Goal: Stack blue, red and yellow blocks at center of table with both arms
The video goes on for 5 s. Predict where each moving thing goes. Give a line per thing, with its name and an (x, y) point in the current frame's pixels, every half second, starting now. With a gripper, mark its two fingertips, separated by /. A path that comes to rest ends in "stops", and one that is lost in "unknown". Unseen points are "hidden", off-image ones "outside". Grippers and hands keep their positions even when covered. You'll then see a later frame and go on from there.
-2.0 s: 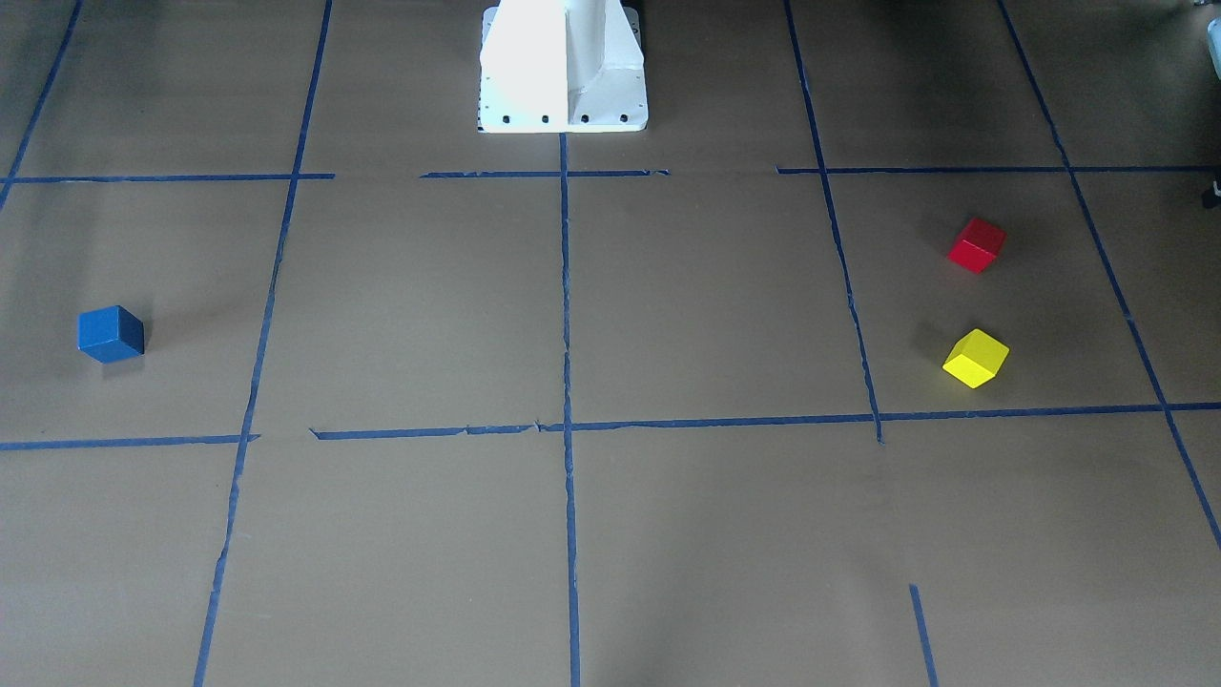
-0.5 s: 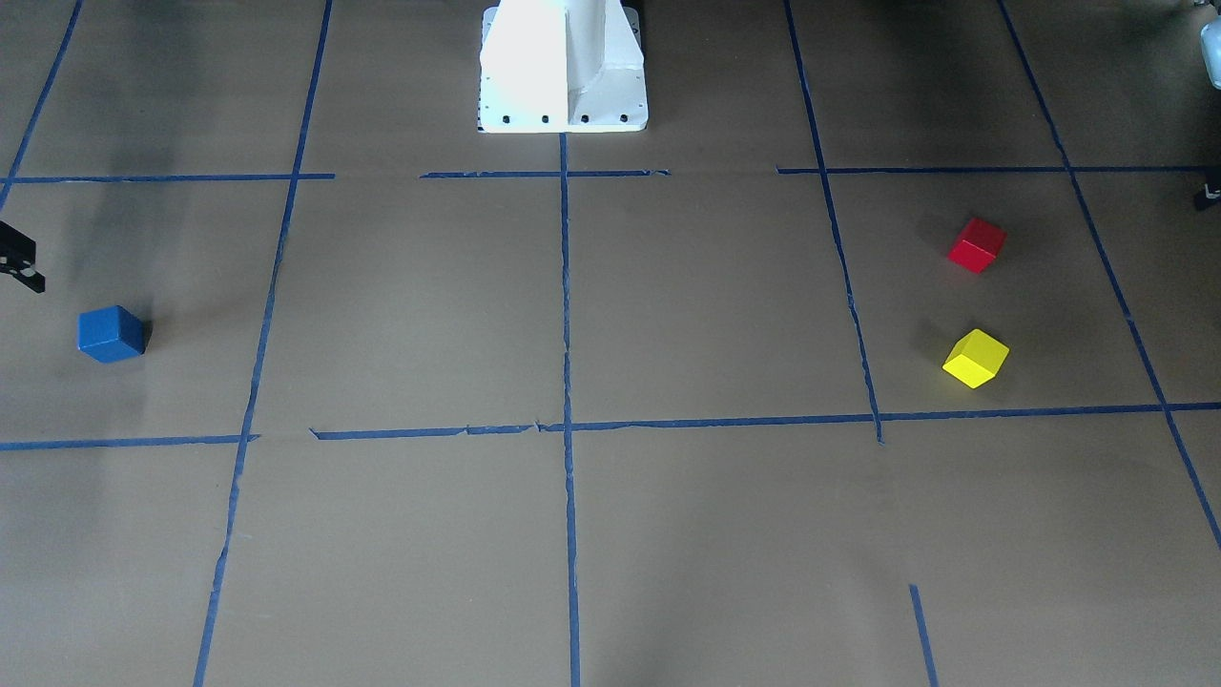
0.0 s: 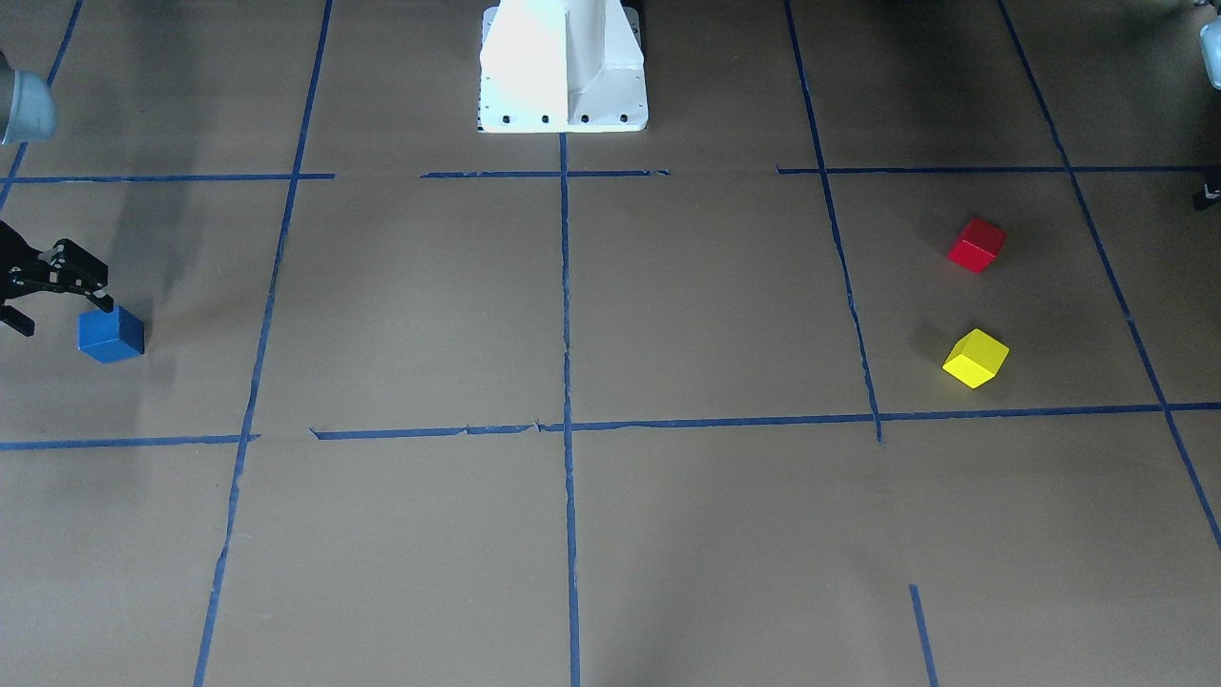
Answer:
blue block: (111, 334) (116, 336) (121, 338) (175, 337) (346, 330) (517, 323) (544, 318) (560, 313) (568, 312) stops
robot's right gripper: (107, 306)/(33, 327) (131, 312)/(60, 332) (146, 318)/(83, 337) (164, 330)/(123, 344) (328, 341)/(289, 349) (537, 324)/(499, 322) (599, 307)/(562, 304) (587, 310)/(550, 307) (595, 309)/(540, 307) (554, 334)/(481, 336) (288, 384)/(200, 401)

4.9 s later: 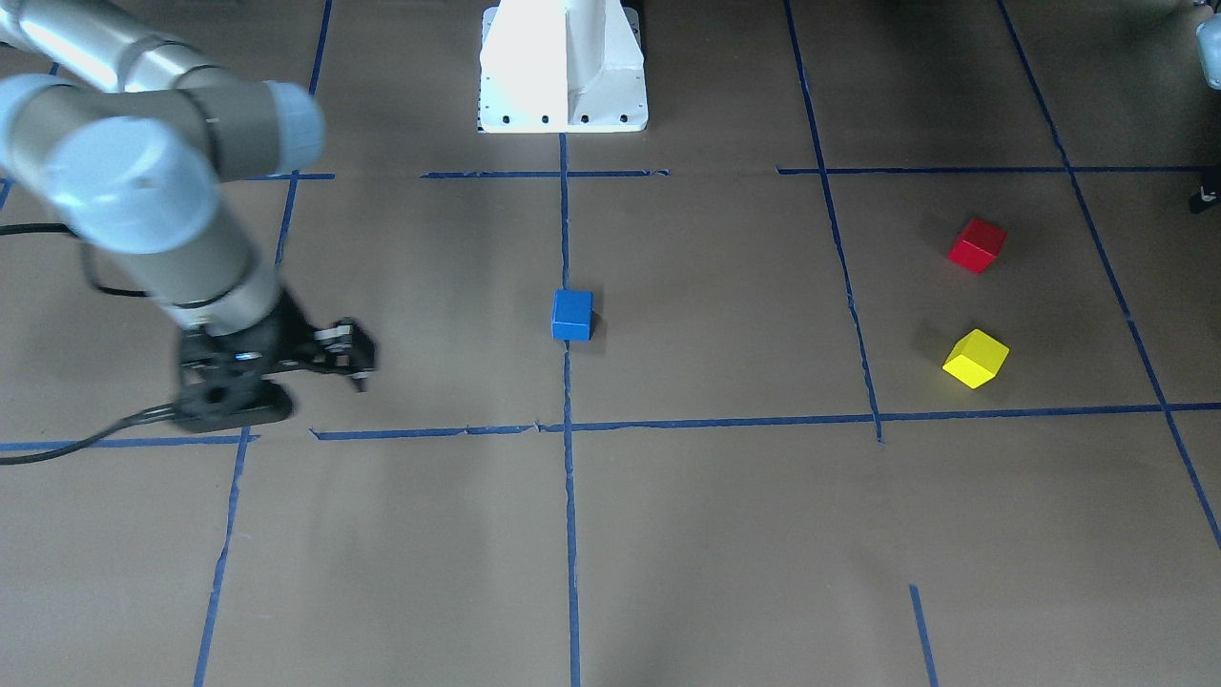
red block: (977, 244) (977, 244) (977, 244) (977, 244) (977, 244) (977, 244) (977, 244) (970, 243) (963, 241) (903, 240) (801, 238)
robot's left gripper: outside/(1193, 208) outside/(1177, 213) outside/(1175, 250) (1190, 289)/(1115, 264) (1070, 285)/(1006, 260) (1030, 280)/(968, 257) (1006, 262)/(948, 237) (988, 258)/(934, 234) (974, 256)/(941, 241) (945, 255)/(911, 240) (859, 274)/(821, 262)
robot's right gripper: (355, 381)/(270, 394) (33, 347)/outside outside outside outside stops

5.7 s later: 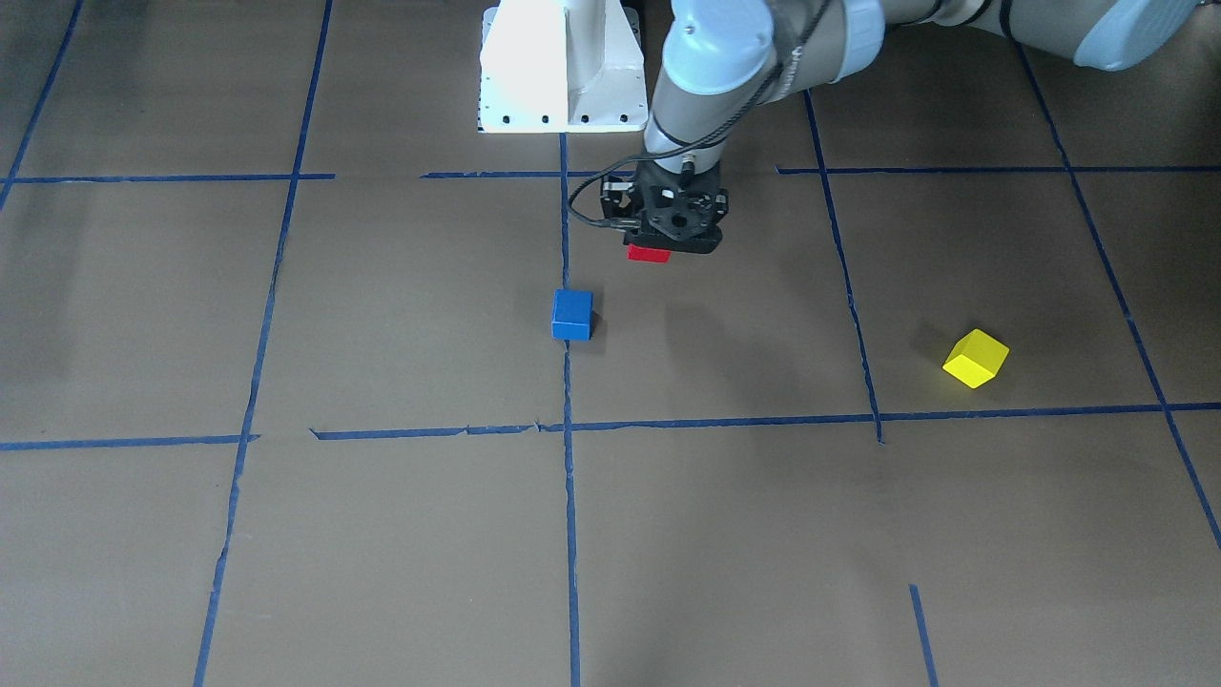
red block: (651, 237) (621, 254) (591, 271) (570, 285) (570, 293) stops
robot's left gripper: (666, 247)/(625, 243) (601, 275)/(560, 273) (587, 287)/(547, 285) (589, 294)/(549, 292) (589, 304)/(549, 302) (589, 304)/(549, 302) (586, 306)/(544, 302) (604, 314)/(533, 307) (712, 329)/(639, 313) (950, 356)/(881, 322) (1024, 369)/(963, 329)

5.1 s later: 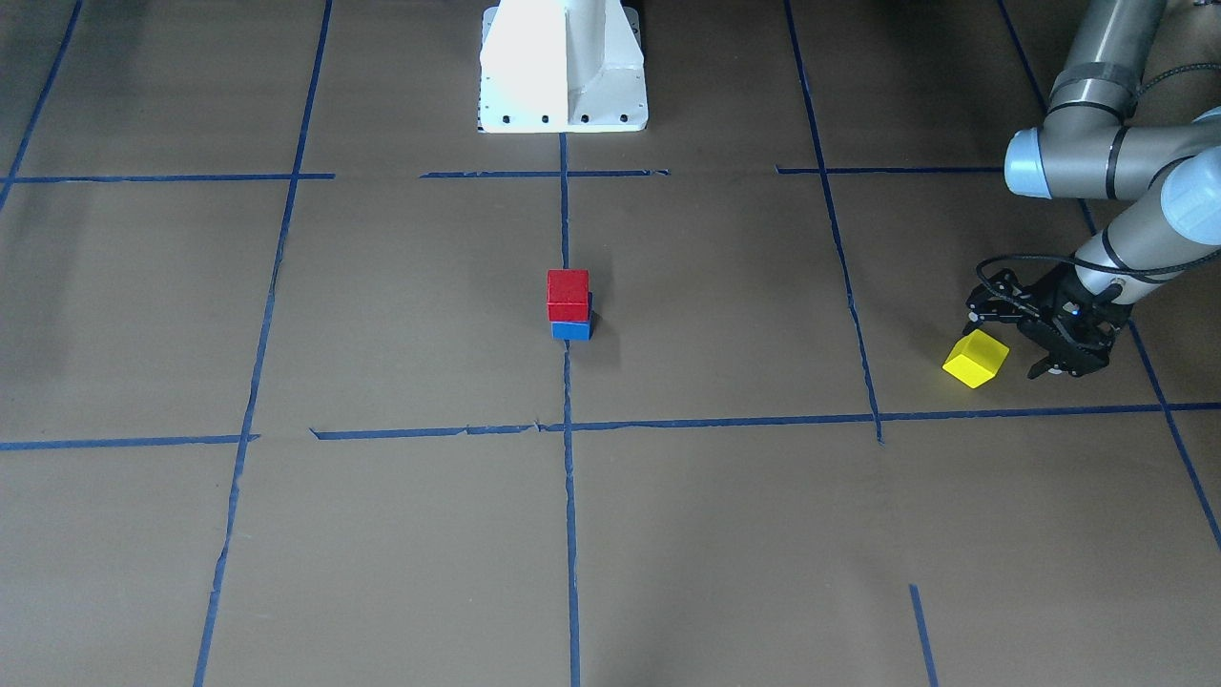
yellow block: (975, 357) (974, 357) (973, 357) (957, 358) (902, 349) (775, 316) (648, 283) (578, 267) (565, 267) stops
robot's left gripper: (1025, 372)/(965, 332) (1021, 378)/(961, 342) (996, 371)/(939, 338) (967, 364)/(935, 345) (932, 368)/(897, 351) (800, 332)/(759, 327) (653, 282)/(610, 282) (590, 269)/(548, 270) stops

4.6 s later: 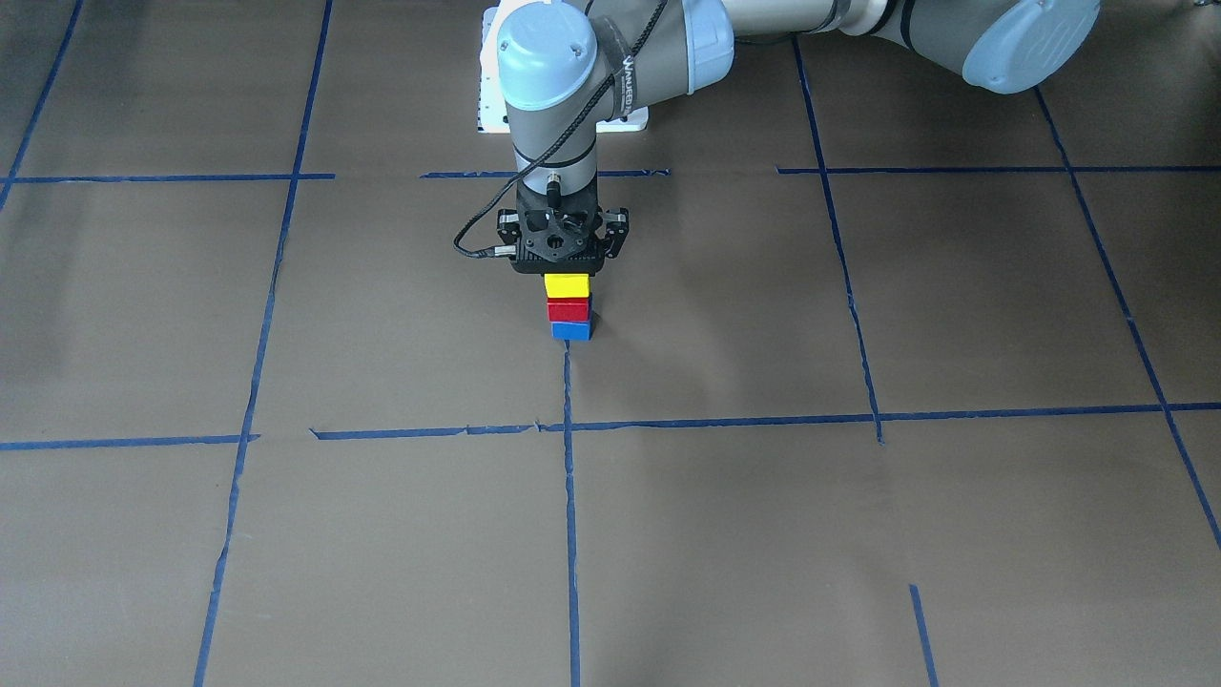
robot's left gripper: (587, 274)/(545, 274) (588, 275)/(546, 274) (593, 274)/(542, 273) (607, 276)/(537, 275) (723, 289)/(645, 281) (989, 301)/(909, 283) outside/(1152, 234) outside/(1190, 203) outside/(1198, 209) stops

